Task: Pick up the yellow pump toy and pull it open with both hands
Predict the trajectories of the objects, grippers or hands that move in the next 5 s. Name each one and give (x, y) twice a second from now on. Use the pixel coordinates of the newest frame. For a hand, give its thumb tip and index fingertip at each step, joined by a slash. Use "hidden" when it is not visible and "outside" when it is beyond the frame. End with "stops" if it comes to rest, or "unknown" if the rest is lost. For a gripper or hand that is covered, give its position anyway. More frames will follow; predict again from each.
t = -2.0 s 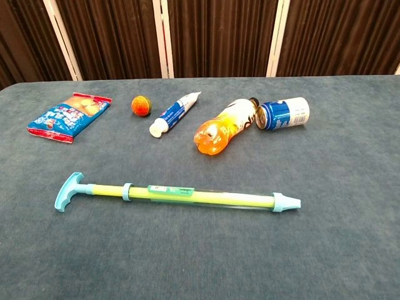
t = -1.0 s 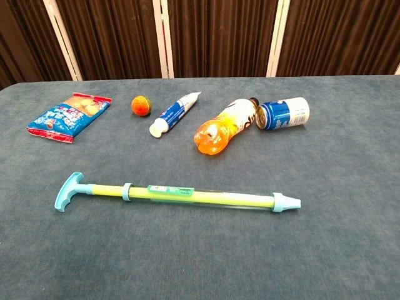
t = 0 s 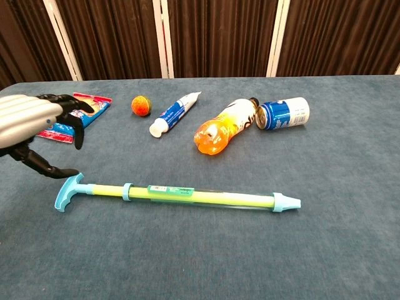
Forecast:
yellow pump toy with blue handle: (177, 196) (177, 196) (177, 196) (177, 196) (176, 169) (202, 172) (225, 166) (246, 157) (269, 146) (285, 146) (297, 141)
left robot hand: (78, 172)/(78, 148) (95, 183)/(93, 164) (103, 197)/(98, 179) (109, 197)/(102, 186) (127, 192)/(114, 182) (159, 193)/(143, 181) (179, 179)/(162, 167) (195, 167)/(178, 153) (213, 156)/(195, 141) (229, 154)/(211, 139) (241, 150)/(222, 134)

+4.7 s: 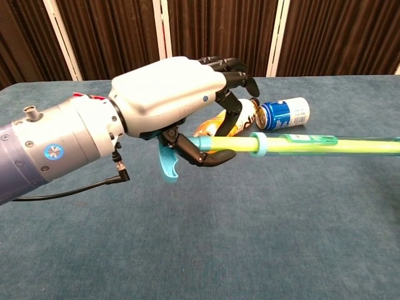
yellow pump toy with blue handle: (291, 145) (303, 137) (309, 137) (315, 136) (320, 134) (323, 133) (316, 130) (308, 127) (308, 123) (310, 123) (308, 127)
left robot hand: (235, 153)/(216, 137) (246, 147)/(227, 131) (254, 147)/(234, 132) (262, 148)/(240, 132) (267, 146)/(244, 130) (268, 145)/(245, 130) (249, 141)/(229, 126) (212, 141)/(194, 128) (164, 145)/(148, 132) (146, 154)/(132, 141) (139, 160)/(125, 147)

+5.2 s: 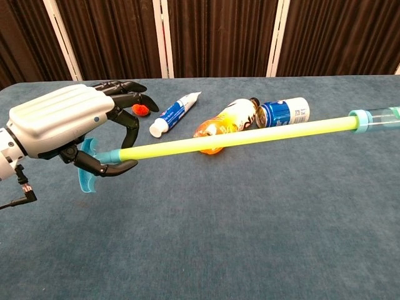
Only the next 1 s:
yellow pump toy with blue handle: (306, 129) (300, 161) (298, 174)
left robot hand: (138, 162)/(123, 149) (123, 187)/(144, 126) (69, 183)/(98, 103)

